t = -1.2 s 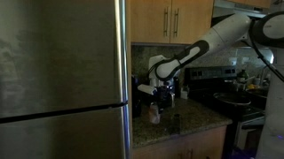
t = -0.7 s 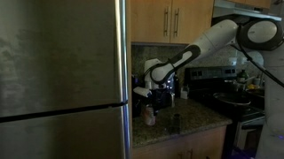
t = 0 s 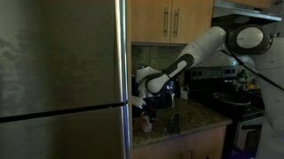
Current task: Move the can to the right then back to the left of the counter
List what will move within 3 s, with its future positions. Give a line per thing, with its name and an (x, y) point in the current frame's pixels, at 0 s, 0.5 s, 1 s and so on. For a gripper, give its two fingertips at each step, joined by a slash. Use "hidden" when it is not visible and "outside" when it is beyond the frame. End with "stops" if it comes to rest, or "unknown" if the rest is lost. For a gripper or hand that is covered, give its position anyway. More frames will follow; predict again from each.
gripper: (151, 122)/(145, 118) (148, 121)/(143, 116) (148, 120)/(143, 115) (149, 121)/(144, 116) (148, 122)/(144, 117) (149, 119)/(143, 112) (149, 110)/(143, 103)

